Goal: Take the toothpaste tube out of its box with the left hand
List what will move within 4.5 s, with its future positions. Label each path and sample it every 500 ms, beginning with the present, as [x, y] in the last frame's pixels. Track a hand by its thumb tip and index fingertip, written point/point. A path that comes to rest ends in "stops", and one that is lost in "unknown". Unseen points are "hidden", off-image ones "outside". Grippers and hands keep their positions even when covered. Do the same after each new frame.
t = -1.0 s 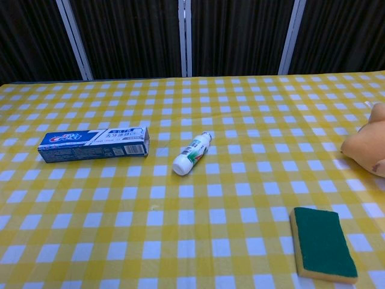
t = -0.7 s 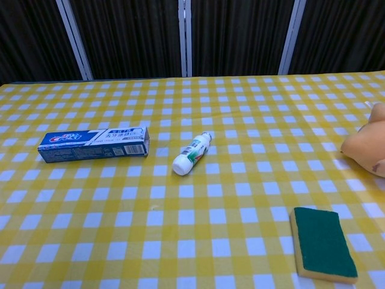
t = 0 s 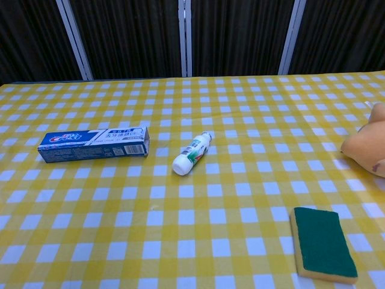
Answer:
blue and white toothpaste box: [94, 144] [94, 144] [94, 144] [93, 146] [84, 132] [71, 80] [72, 32] [69, 18] [65, 63] [59, 173]
blue and white toothpaste tube: hidden hidden hidden hidden hidden hidden [128, 105] [129, 122] [72, 144] [82, 139]
left robot hand: outside [33, 144]/[63, 96] [81, 152]/[105, 113] [94, 156]/[106, 130] [90, 142]/[99, 117] [74, 91]/[90, 65] outside outside [48, 73]/[68, 46] [43, 135]/[79, 73]

